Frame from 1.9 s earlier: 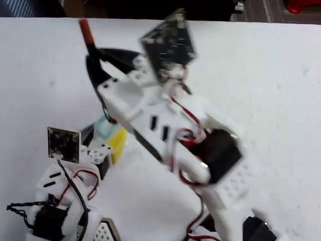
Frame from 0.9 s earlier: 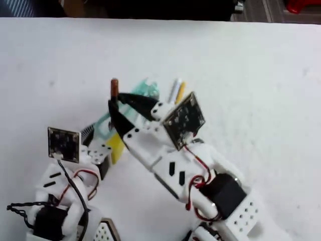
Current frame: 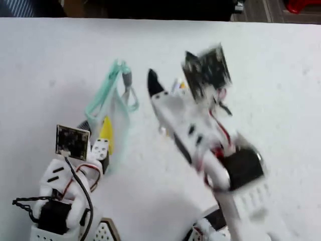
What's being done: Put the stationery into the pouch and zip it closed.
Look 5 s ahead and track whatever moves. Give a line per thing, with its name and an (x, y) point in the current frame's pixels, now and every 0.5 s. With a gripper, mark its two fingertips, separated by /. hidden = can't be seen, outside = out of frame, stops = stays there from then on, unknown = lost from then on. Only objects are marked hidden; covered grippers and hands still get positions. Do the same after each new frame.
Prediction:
translucent teal zipper pouch: (111, 114) (111, 114) (111, 114) (111, 114) (111, 114) (111, 114) (113, 115) (113, 116) (114, 116) (117, 119) (125, 126)
white and lilac pen: (171, 106) (171, 106) (171, 106) (170, 106) (169, 106) (168, 106) (167, 106) (166, 87) (156, 53) (140, 48) (130, 61)
left gripper: (93, 117)/(107, 115) (93, 117)/(107, 115) (93, 117)/(107, 115) (93, 117)/(107, 116) (93, 117)/(107, 116) (93, 118)/(110, 118) (94, 121)/(122, 124) (94, 122)/(128, 126) (95, 122)/(130, 127) (98, 122)/(134, 129) (103, 122)/(138, 134)
right gripper: (150, 69)/(187, 51) (169, 83)/(193, 77) (168, 89)/(188, 85) (168, 94)/(183, 91) (167, 94)/(180, 91) (166, 94)/(176, 91) (164, 93)/(172, 91) (161, 72)/(169, 70) (148, 34)/(159, 31) (129, 29)/(144, 24) (120, 45)/(136, 38)

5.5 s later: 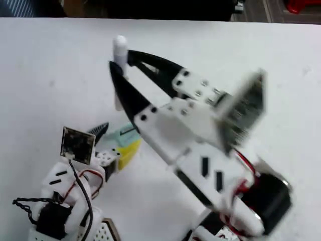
translucent teal zipper pouch: (132, 133) (132, 133) (133, 132) (119, 114) (119, 111) (119, 111) (118, 111) (109, 108) (104, 107) (104, 109) (104, 110)
white and lilac pen: (120, 73) (123, 80) (114, 82) (123, 94) hidden hidden hidden hidden hidden hidden hidden
left gripper: (109, 122)/(142, 138) (109, 122)/(142, 140) (110, 121)/(139, 141) (101, 121)/(119, 123) (101, 120)/(119, 120) (101, 119)/(121, 119) (100, 119)/(123, 117) (90, 117)/(112, 114) (84, 117)/(109, 114) (83, 119)/(114, 115) (83, 120)/(119, 117)
right gripper: (110, 61)/(127, 51) (113, 73)/(127, 65) (103, 76)/(114, 68) (116, 89)/(135, 83) (122, 90)/(144, 80) (126, 82)/(153, 67) (130, 74)/(163, 53) (154, 78)/(181, 65) (167, 83)/(188, 76) (170, 86)/(186, 81) (173, 90)/(184, 87)

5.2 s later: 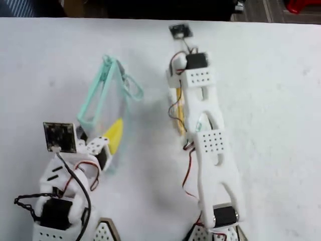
translucent teal zipper pouch: (104, 110) (116, 109) stops
yellow pen: (180, 107) (160, 40) (155, 73) (129, 75) (110, 74) (111, 86) hidden hidden hidden hidden hidden
pale blue eraser: hidden (187, 117) (187, 117) hidden hidden hidden (187, 117) (187, 117) (187, 117) (189, 110) (195, 82)
left gripper: (83, 120)/(121, 118) (96, 121)/(129, 122) (96, 121)/(130, 123) (96, 121)/(132, 124) (97, 121)/(133, 125) (98, 121)/(133, 125) (97, 121)/(129, 122) stops
right gripper: (175, 91)/(183, 89) (145, 18)/(159, 12) (144, 68)/(159, 58) (119, 58)/(132, 51) (101, 47)/(115, 40) (114, 55)/(130, 48) (167, 41)/(198, 39) (178, 87)/(199, 85) (180, 108)/(196, 106) (183, 107)/(195, 105) (186, 80)/(199, 78)

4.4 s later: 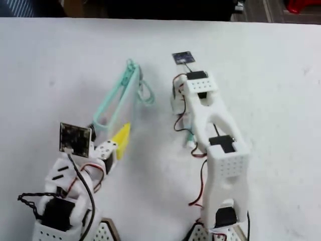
pale blue eraser: (188, 117) (195, 82) hidden hidden (167, 67) (140, 73) (114, 84) (112, 90) hidden hidden hidden
right gripper: (182, 114)/(193, 112) (189, 77)/(202, 75) (178, 93)/(191, 89) (167, 100)/(181, 94) (158, 72)/(176, 64) (128, 67)/(145, 58) (101, 78)/(116, 68) (99, 91)/(117, 77) (113, 93)/(131, 78) (131, 84)/(145, 74) (150, 75)/(160, 71)

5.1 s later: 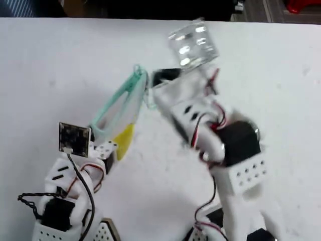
green and white glue stick: (194, 131) (194, 131) (194, 131) (189, 128) (174, 110) (158, 92) (143, 73) (114, 87) (103, 89) (103, 96) (104, 105)
right gripper: (154, 73)/(163, 70) (187, 116)/(208, 114) (188, 125)/(205, 126) (183, 127)/(197, 127) (165, 109)/(181, 105) (148, 92)/(166, 84) (130, 74)/(151, 63) (103, 89)/(120, 78) (93, 90)/(107, 78) (100, 94)/(115, 81) (111, 99)/(126, 85)

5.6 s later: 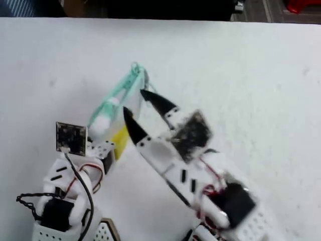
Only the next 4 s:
translucent teal zipper pouch: (118, 110) (117, 108) (116, 105) (121, 106) (127, 113) (118, 120) (111, 120) stops
yellow pen: hidden hidden hidden (127, 126) (129, 132) hidden (119, 136) stops
green and white glue stick: (106, 116) (98, 114) (90, 112) (96, 112) (110, 114) hidden (230, 159) (231, 157) (231, 156)
left gripper: (92, 121)/(128, 124) (91, 120)/(124, 122) (90, 119)/(120, 119) (95, 120)/(122, 121) (102, 121)/(131, 126) (98, 118)/(125, 123) (96, 119)/(111, 118) stops
right gripper: (124, 106)/(140, 90) (115, 118)/(130, 95) (105, 129)/(119, 101) (106, 141)/(119, 104) (127, 148)/(144, 105) (181, 138)/(198, 111) (233, 127)/(246, 124) (229, 138)/(242, 143) (227, 147)/(240, 158)

